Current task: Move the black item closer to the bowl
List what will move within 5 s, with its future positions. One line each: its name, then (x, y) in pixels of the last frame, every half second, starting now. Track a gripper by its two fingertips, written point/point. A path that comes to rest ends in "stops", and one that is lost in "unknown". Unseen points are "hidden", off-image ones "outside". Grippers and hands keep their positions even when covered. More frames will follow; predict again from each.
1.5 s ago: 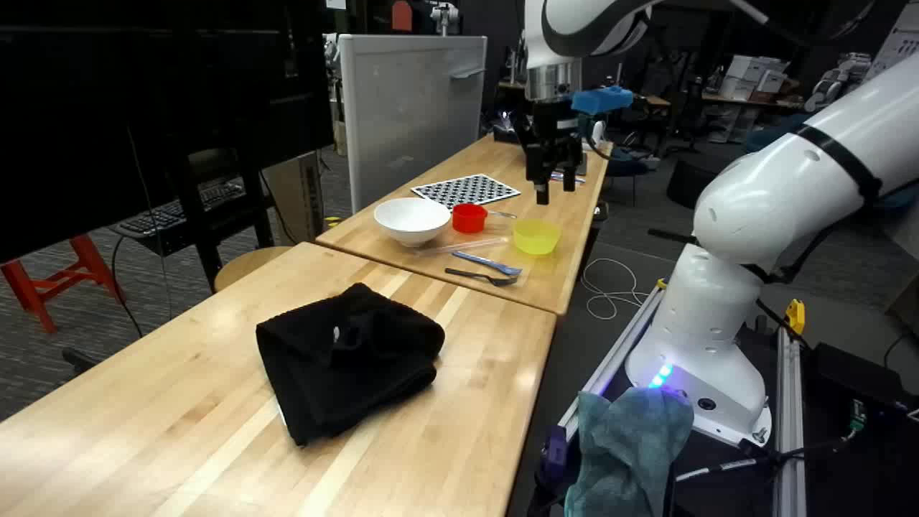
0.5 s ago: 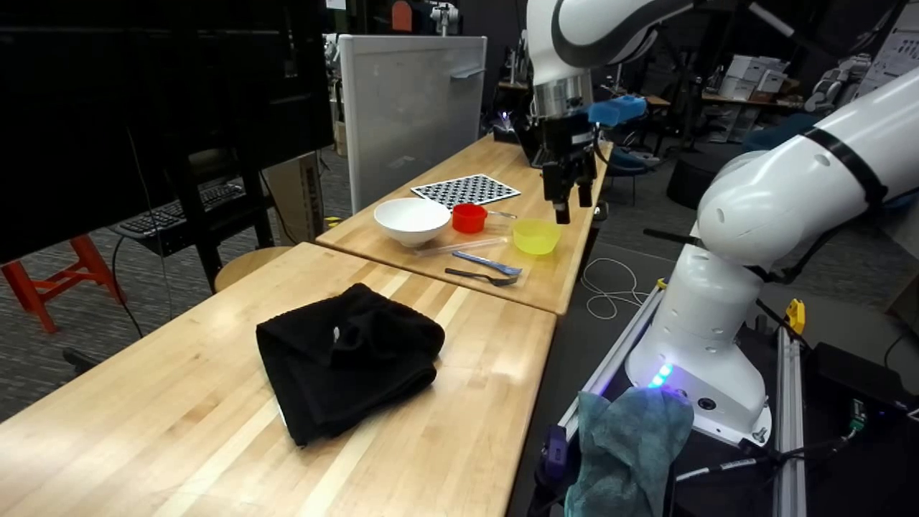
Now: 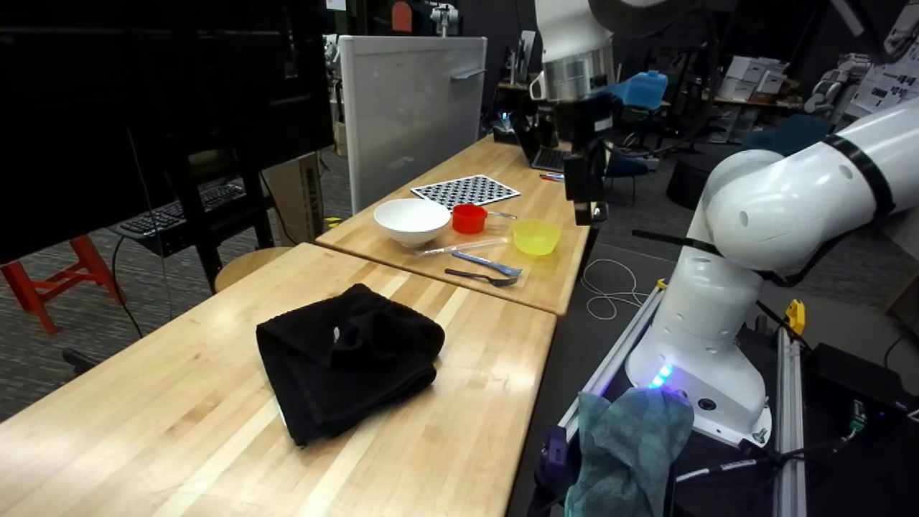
gripper: (595, 202)/(585, 223) (570, 248)/(578, 289) (544, 352)/(571, 427) (542, 366)/(569, 443) (505, 300)/(528, 366) (431, 274)/(465, 335) (330, 296)/(364, 352) (283, 244)/(303, 278) (314, 237)/(328, 260) (321, 247)/(335, 271) (343, 315)/(357, 340)

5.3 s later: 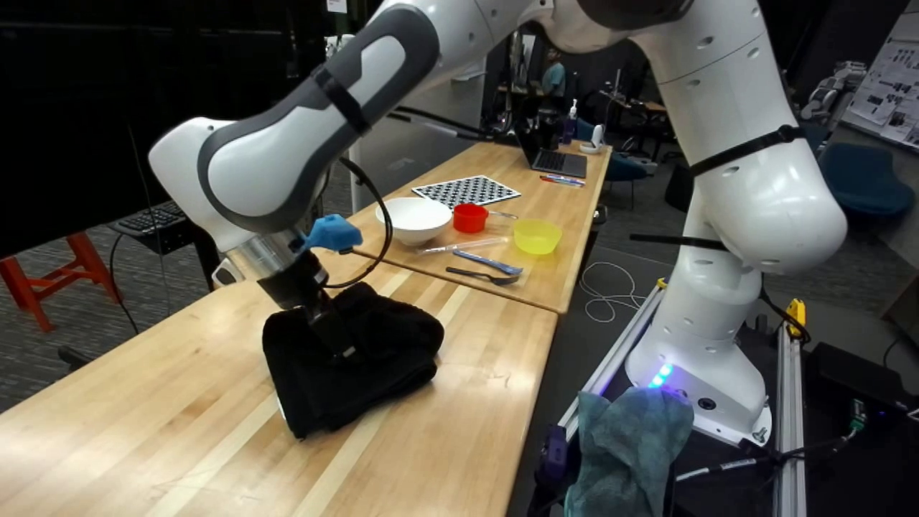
black cloth: (349, 356) (348, 356) (355, 359) (363, 362) (368, 358) (369, 330) (374, 309) (375, 298) (372, 292) stops
gripper: (349, 340)/(361, 363) (348, 341)/(354, 353) (354, 350)/(355, 353) (374, 359)/(376, 362) (372, 344)/(373, 346) (371, 319)/(372, 320) (377, 299)/(378, 300) (377, 289)/(378, 290) (374, 278)/(374, 279) (374, 273)/(374, 273) (369, 272)/(372, 275)

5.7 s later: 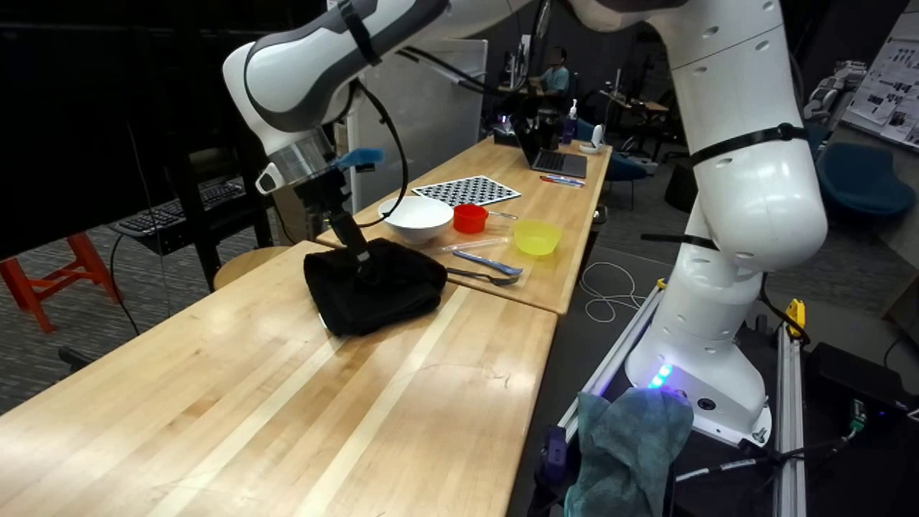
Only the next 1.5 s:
gripper: (362, 261)/(372, 271) (375, 257)/(389, 271) (374, 265)/(399, 284) (376, 279)/(412, 304)

